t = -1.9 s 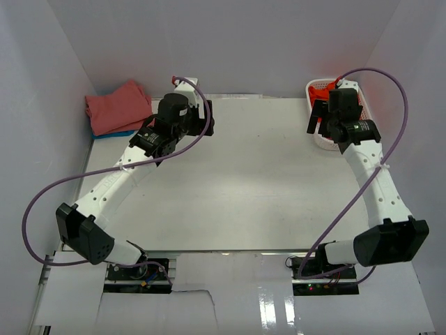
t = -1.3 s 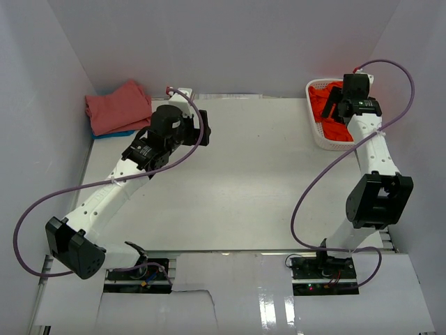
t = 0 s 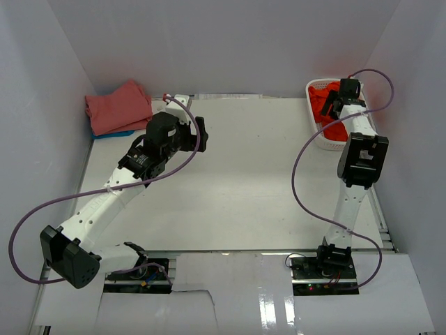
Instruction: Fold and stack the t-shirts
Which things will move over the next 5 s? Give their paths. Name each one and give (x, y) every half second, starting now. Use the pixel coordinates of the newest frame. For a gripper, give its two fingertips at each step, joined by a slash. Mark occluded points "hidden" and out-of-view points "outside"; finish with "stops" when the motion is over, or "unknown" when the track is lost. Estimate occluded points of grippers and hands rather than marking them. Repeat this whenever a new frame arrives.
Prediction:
orange t-shirt: (336, 110) (336, 110) (335, 110) (331, 102) (307, 74) (257, 115) (242, 169) (234, 174) (229, 180) (234, 190) (234, 190)
robot's left gripper: (183, 130)/(206, 134) (183, 132)/(207, 136) (184, 133)/(207, 137) (184, 135)/(207, 139) (176, 135)/(200, 138) (146, 132)/(171, 126) (143, 132)/(169, 126) (143, 133)/(169, 128) (143, 133)/(169, 128) (142, 135)/(167, 129) (131, 140)/(152, 129)
robot's right gripper: (327, 115)/(346, 122) (324, 118)/(343, 125) (334, 121)/(334, 121) (341, 88)/(342, 89) (313, 40)/(313, 41) (261, 87)/(261, 87) (254, 158)/(254, 158) (237, 151)/(237, 151) (232, 147)/(247, 141) (236, 173)/(254, 161) (218, 198)/(232, 184)

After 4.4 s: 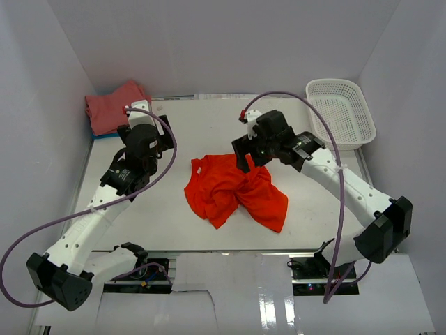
orange t-shirt: (234, 190) (234, 190) (234, 190) (234, 190) (234, 190) (234, 190) (235, 190) (234, 191) (232, 191) (242, 193) (251, 198)
robot's left gripper: (141, 136)/(167, 130) (134, 142)/(155, 132) (128, 141)/(145, 129) (120, 145)/(137, 131) (121, 146)/(138, 132) (121, 147)/(138, 133) (121, 147)/(138, 133) (124, 151)/(140, 137) (127, 151)/(144, 138) (147, 152)/(167, 142) (151, 153)/(171, 144)
robot's right gripper: (237, 165)/(256, 154) (221, 195)/(235, 181) (192, 202)/(204, 187) (177, 200)/(187, 185) (183, 189)/(193, 178) (184, 194)/(194, 184) (188, 191)/(189, 191) (179, 171)/(180, 171) (223, 148)/(224, 148) (270, 167)/(271, 167) (286, 201)/(305, 197)

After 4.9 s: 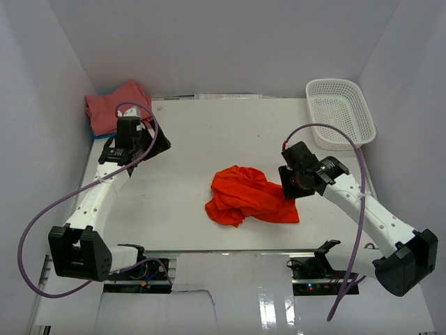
orange t-shirt: (251, 198) (251, 198) (251, 198) (251, 198) (251, 198) (251, 198) (250, 198) (246, 197) (234, 177) (238, 170) (244, 169)
robot's left gripper: (149, 153)/(169, 143) (151, 150)/(171, 140) (145, 150)/(163, 138) (134, 150)/(151, 137) (135, 150)/(151, 138) (135, 150)/(152, 138) (135, 150)/(152, 138) (136, 149)/(152, 138) (144, 153)/(161, 143) (182, 160)/(198, 160) (213, 169)/(228, 178)
robot's right gripper: (286, 195)/(297, 193) (267, 182)/(286, 173) (243, 192)/(253, 180) (221, 200)/(228, 186) (212, 192)/(218, 179) (214, 190)/(219, 180) (220, 185)/(224, 178) (221, 179)/(221, 179) (224, 101)/(224, 101) (257, 101)/(257, 101) (275, 93)/(275, 93)

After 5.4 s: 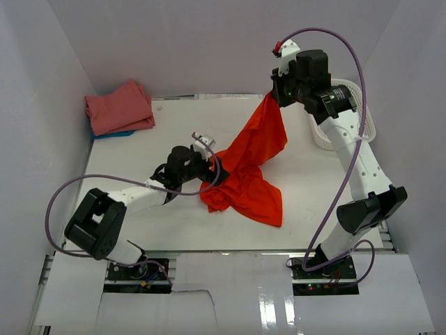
orange t-shirt: (247, 168) (247, 168) (247, 168) (247, 168) (247, 168) (244, 158) (244, 157) (245, 203) (243, 217) (241, 213) (243, 206)
robot's left gripper: (213, 163)/(228, 173) (209, 150)/(223, 159) (212, 153)/(222, 161) (220, 154)/(227, 161) (225, 161)/(225, 161) (221, 129)/(221, 129) (194, 125)/(194, 125) (166, 171)/(166, 171) (173, 179)/(173, 179) (203, 180)/(203, 180) (206, 162)/(206, 162)
robot's right gripper: (272, 94)/(272, 94) (271, 95)/(271, 95) (269, 96)/(269, 96) (268, 96)/(268, 96) (269, 96)/(269, 96) (271, 96)/(271, 96) (313, 91)/(313, 91) (335, 160)/(335, 160) (310, 159)/(310, 159) (299, 153)/(299, 153) (300, 140)/(300, 140)

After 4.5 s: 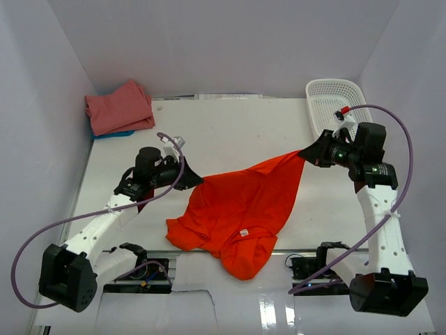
orange t-shirt: (240, 213) (243, 206) (246, 200) (246, 193) stops
robot's left gripper: (203, 180)/(203, 180) (206, 162)/(206, 162) (196, 148)/(211, 147) (185, 139)/(192, 135) (171, 127)/(181, 127) (134, 92)/(155, 96) (141, 109)/(160, 110) (158, 142)/(173, 141) (174, 160)/(186, 159) (189, 180)/(199, 180) (192, 190)/(201, 190)
robot's right gripper: (299, 153)/(299, 153) (300, 140)/(300, 140) (298, 133)/(298, 133) (297, 121)/(298, 121) (296, 120)/(296, 120) (292, 119)/(292, 119) (292, 119)/(292, 119) (291, 120)/(291, 120) (289, 124)/(289, 124) stops

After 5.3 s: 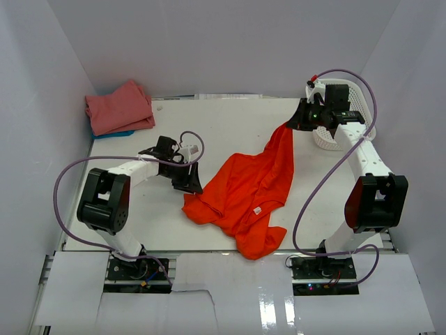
orange t-shirt: (245, 191) (245, 191) (245, 191) (245, 189) (242, 183) (239, 166) (254, 165) (257, 182) (242, 230) (244, 295) (247, 323)
robot's left gripper: (194, 191)/(202, 192) (197, 195)/(201, 195) (200, 193)/(201, 193) (201, 191)/(201, 191) (190, 144)/(190, 144) (173, 130)/(173, 130) (159, 142)/(159, 142) (137, 142)/(137, 142) (92, 167)/(92, 167) (78, 236)/(78, 236) (22, 325)/(22, 325)
robot's right gripper: (287, 125)/(287, 125) (287, 125)/(287, 125) (287, 126)/(287, 126) (286, 126)/(286, 126) (284, 122)/(284, 122) (288, 97)/(288, 97) (329, 97)/(329, 97) (370, 119)/(370, 119) (380, 186)/(381, 186) (399, 308)/(400, 308) outside

